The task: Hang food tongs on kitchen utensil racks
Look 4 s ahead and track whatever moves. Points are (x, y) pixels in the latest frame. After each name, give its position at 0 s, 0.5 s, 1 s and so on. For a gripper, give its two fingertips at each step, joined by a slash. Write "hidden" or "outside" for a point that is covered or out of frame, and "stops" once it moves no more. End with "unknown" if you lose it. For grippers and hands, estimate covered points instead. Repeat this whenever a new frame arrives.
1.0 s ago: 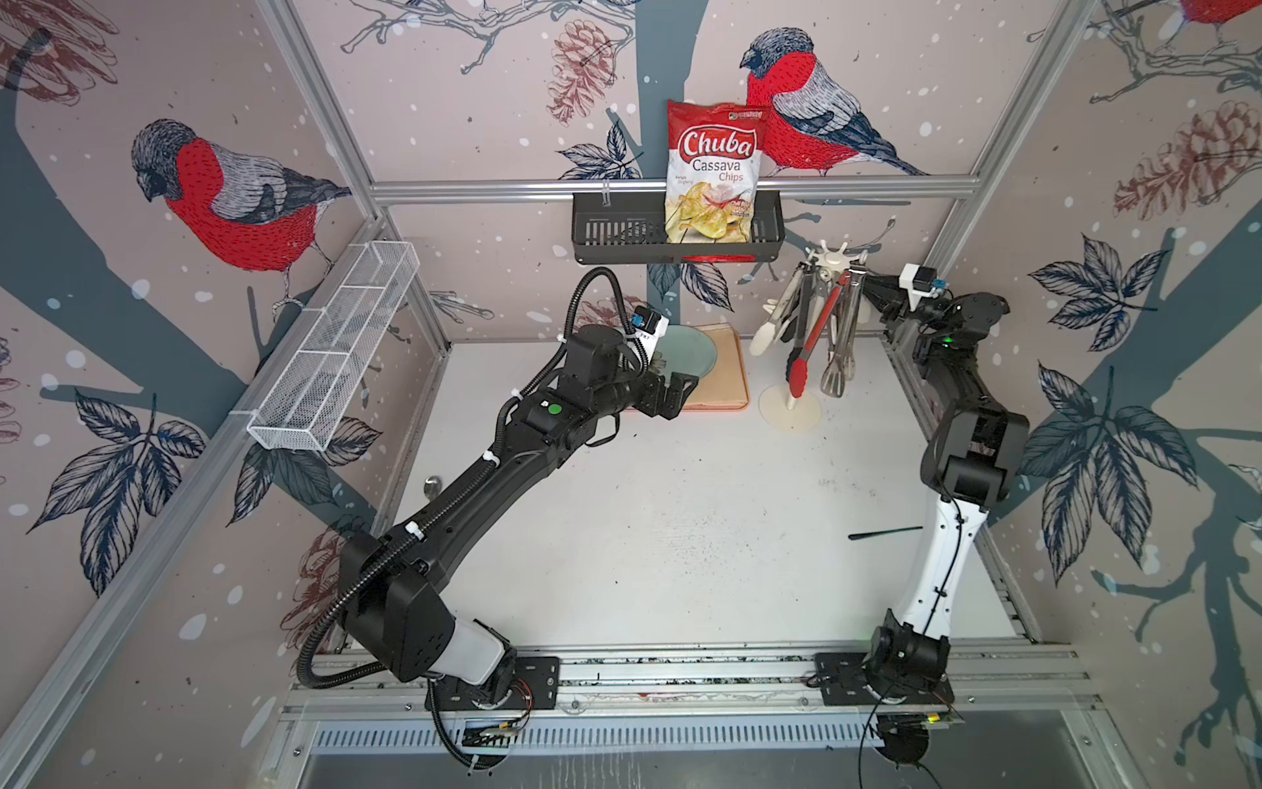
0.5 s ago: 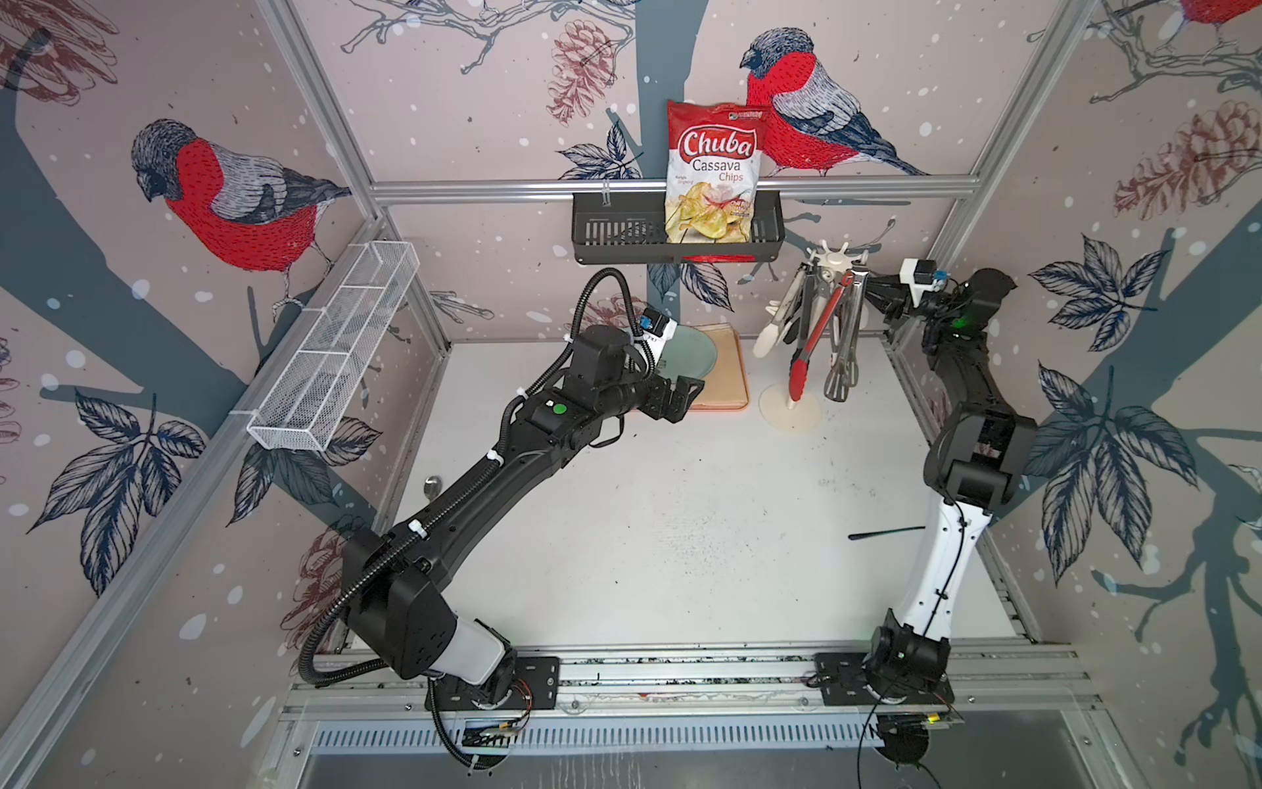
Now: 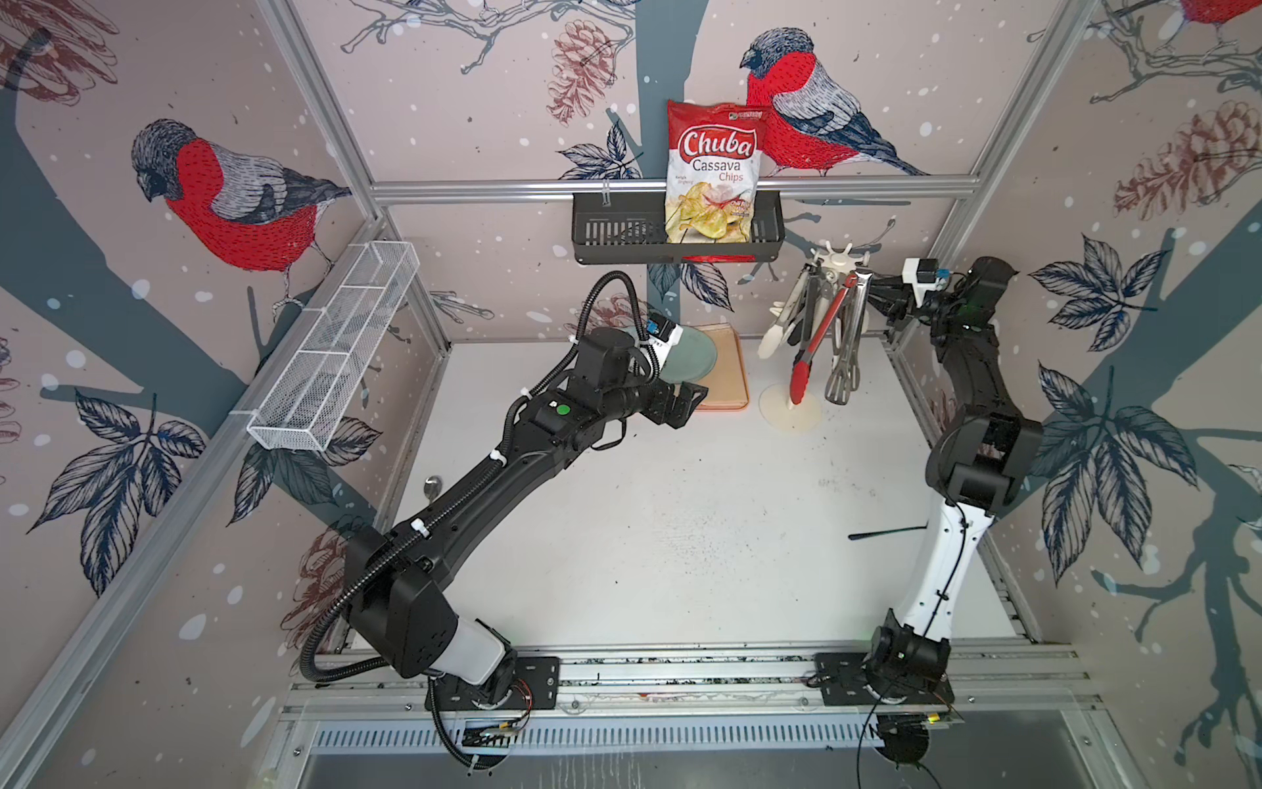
robot's left gripper: (664, 367)/(706, 392) (664, 367)/(706, 392) (663, 365)/(705, 390) (650, 361)/(694, 386) (569, 376)/(622, 387) (467, 441)/(519, 427) (473, 447)/(525, 437) (482, 460)/(533, 453) (475, 450)/(524, 440)
robot's right gripper: (853, 291)/(854, 287) (843, 304)/(848, 282) (850, 312)/(865, 272) (874, 326)/(913, 307) (897, 386)/(952, 391) (859, 446)/(911, 458) (842, 453)/(895, 463) (835, 440)/(885, 448) (840, 434)/(889, 446)

